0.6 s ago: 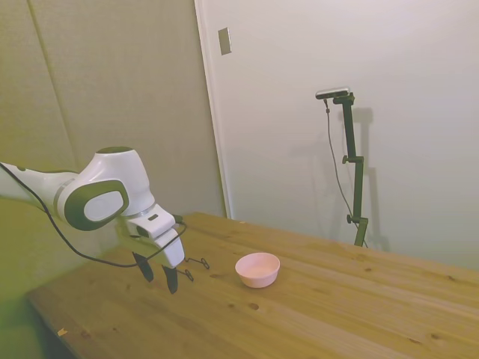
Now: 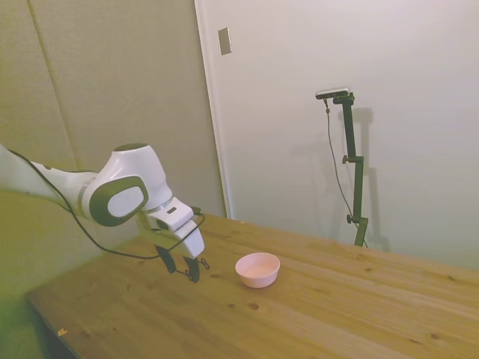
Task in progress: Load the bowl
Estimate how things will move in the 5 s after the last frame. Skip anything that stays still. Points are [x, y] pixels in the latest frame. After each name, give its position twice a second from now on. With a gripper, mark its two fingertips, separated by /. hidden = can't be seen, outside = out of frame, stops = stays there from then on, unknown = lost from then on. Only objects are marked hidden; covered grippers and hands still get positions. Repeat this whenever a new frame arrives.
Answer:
pink bowl: [257, 269] [257, 269] [257, 269] [257, 269] [258, 269] [259, 271] [251, 267] [205, 249] [188, 237] [182, 236] [182, 242]
gripper: [194, 280]/[174, 271] [232, 251]/[212, 244] [249, 256]/[231, 249] [255, 270]/[238, 262] [256, 273]/[242, 266] [252, 273]/[246, 270] [250, 265]/[250, 265] [203, 240]/[203, 240] [176, 225]/[176, 225] [172, 224]/[172, 224] [170, 230]/[170, 230]

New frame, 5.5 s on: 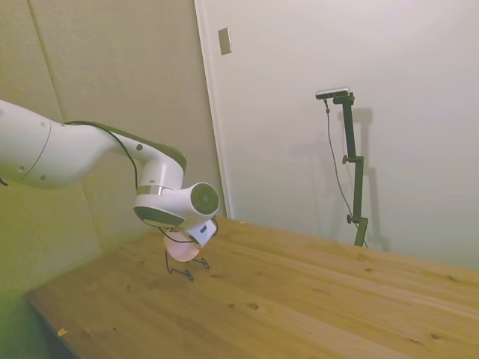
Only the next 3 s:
pink bowl: [182, 242] [186, 246] [186, 248] [184, 251] stops
gripper: [172, 229]/[172, 229] [175, 232]/[175, 232] [174, 233]/[174, 233] [174, 237]/[174, 237] [173, 239]/[173, 239] [177, 241]/[170, 233] [180, 239]/[165, 223]

